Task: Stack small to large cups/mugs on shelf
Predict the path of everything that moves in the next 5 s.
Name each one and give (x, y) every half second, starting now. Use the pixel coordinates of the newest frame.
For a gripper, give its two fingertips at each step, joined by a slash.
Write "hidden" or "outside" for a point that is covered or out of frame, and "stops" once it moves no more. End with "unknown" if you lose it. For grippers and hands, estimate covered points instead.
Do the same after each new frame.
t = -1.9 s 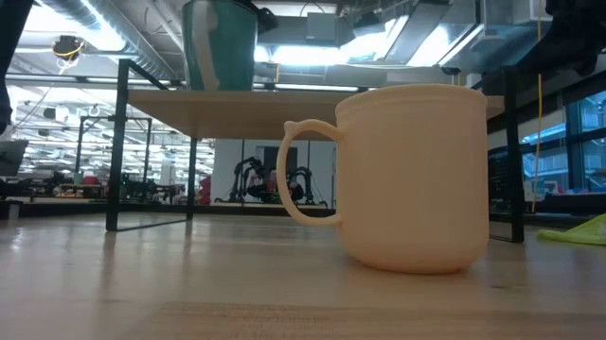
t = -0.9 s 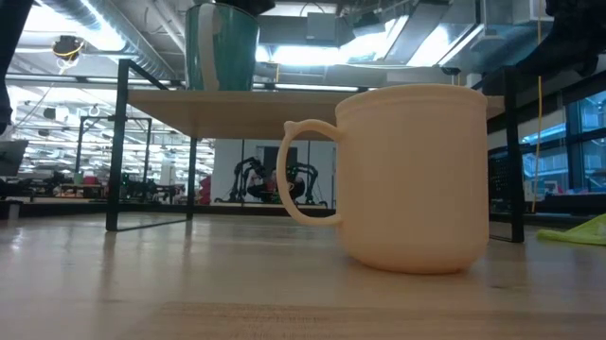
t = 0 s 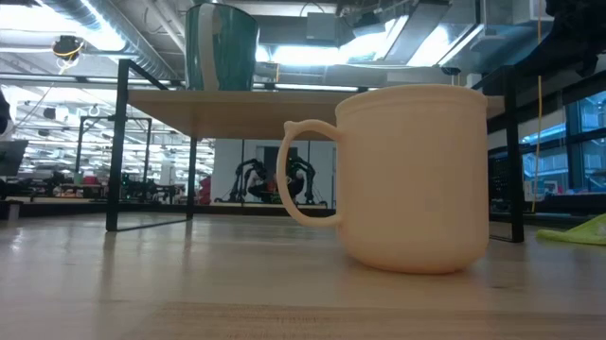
robot's right gripper: (514, 68)/(515, 74) (514, 68)/(515, 74) (514, 68)/(515, 74) (498, 34)/(494, 46) (486, 16)/(479, 31) (550, 53)/(542, 68) outside outside outside outside outside

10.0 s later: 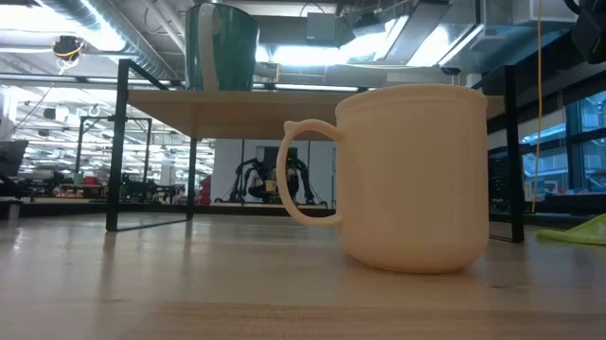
small orange mug: hidden hidden hidden hidden hidden hidden (603, 33) (494, 2) (372, 7) (345, 22) (338, 42)
robot's right gripper: outside outside outside outside outside outside outside outside outside (343, 18)/(343, 20) (328, 45)/(328, 47)

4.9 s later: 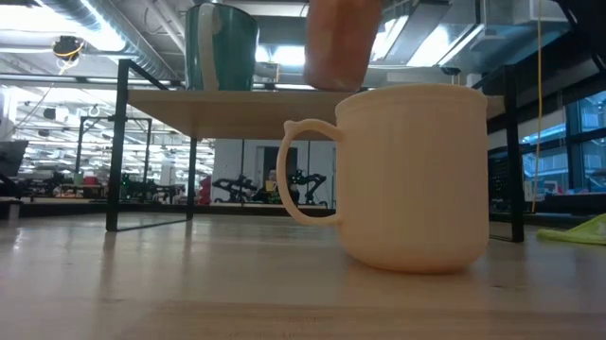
small orange mug: (341, 41) (326, 45) (329, 47) (329, 57) (326, 58) (324, 59) (324, 59) (321, 59) (314, 56) stops
robot's right gripper: (332, 43)/(332, 45) (319, 50)/(319, 52) (322, 55)/(322, 57) (317, 61)/(318, 67) (308, 52)/(310, 57) (308, 43)/(308, 46) (347, 40)/(347, 40) (362, 76)/(362, 76) (337, 60)/(337, 60) (338, 62)/(338, 62) outside

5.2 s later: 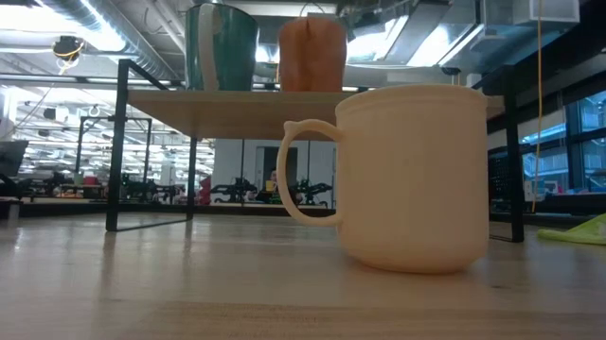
peach plastic mug: (401, 178) (401, 178) (393, 177) (389, 176) (390, 176) (410, 174) (426, 145) (437, 129) (458, 24) (402, 18) (410, 34)
robot's right gripper: outside (461, 25)/(481, 48) (453, 107)/(478, 125) (431, 104)/(457, 125) (427, 120)/(455, 141) (425, 136)/(452, 155) (449, 155)/(458, 161) (449, 151)/(451, 153) (454, 20)/(454, 21) (405, 6)/(405, 7) (400, 32)/(400, 32)

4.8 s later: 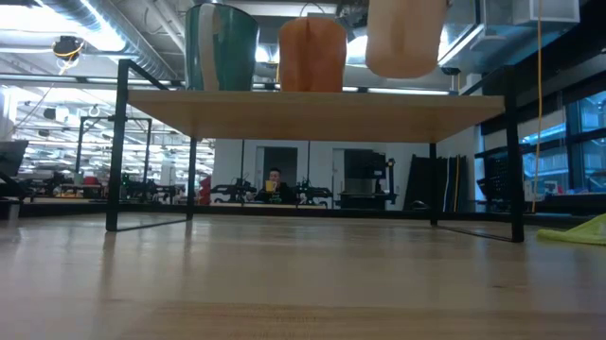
peach plastic mug: (405, 31) (417, 39) (414, 47) (409, 55) stops
robot's right gripper: (398, 26)/(398, 27) (398, 36)/(398, 37) (397, 60)/(396, 61) (391, 59)/(390, 61) (390, 58)/(389, 61) (372, 5)/(372, 9) outside outside outside outside outside

